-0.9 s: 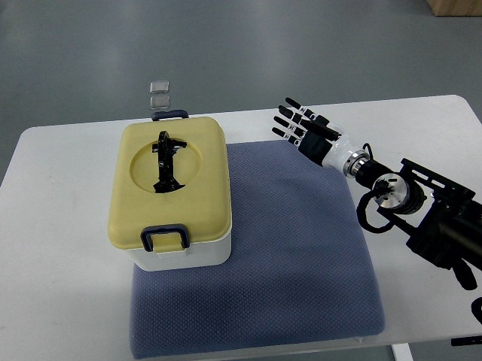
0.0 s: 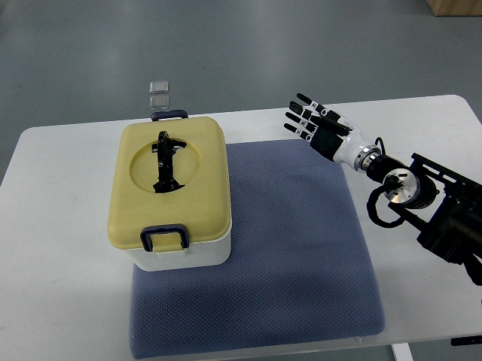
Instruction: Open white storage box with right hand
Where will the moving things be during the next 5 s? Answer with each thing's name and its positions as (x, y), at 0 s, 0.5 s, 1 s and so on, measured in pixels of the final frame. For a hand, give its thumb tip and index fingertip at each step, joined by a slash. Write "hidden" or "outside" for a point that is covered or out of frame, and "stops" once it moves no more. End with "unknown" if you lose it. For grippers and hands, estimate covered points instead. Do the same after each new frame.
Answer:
yellow box lid with black handle: (170, 180) (170, 180) (170, 180) (170, 180) (170, 180) (170, 180) (170, 180) (170, 180) (170, 180) (166, 184) (142, 150)
white and black robot hand: (304, 114)/(297, 95) (287, 92)/(296, 68) (276, 76)/(281, 23) (260, 97)/(220, 28) (216, 140)/(138, 107) (195, 153)/(115, 149) (195, 158)/(120, 155) (191, 159)/(133, 157) (182, 155)/(152, 160) (171, 152)/(149, 154) (161, 103)/(136, 101)

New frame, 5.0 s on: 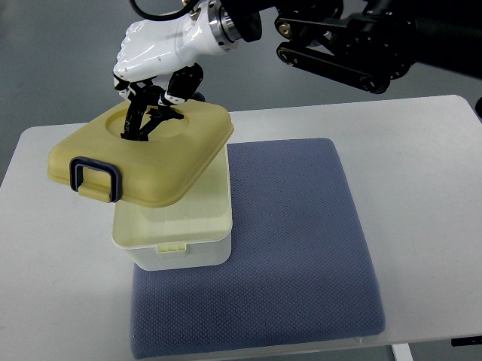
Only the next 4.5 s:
yellow box lid with black handle: (142, 150) (269, 99) (331, 137) (331, 171) (304, 190) (299, 196) stops
white and black robot hand: (161, 103)/(136, 101) (288, 58)/(269, 56) (349, 106)/(331, 105) (349, 144)/(331, 142) (324, 164)/(294, 160) (320, 170)/(266, 154) (314, 129)/(270, 79) (309, 112)/(276, 66) (304, 105)/(281, 72) (299, 99)/(285, 78)

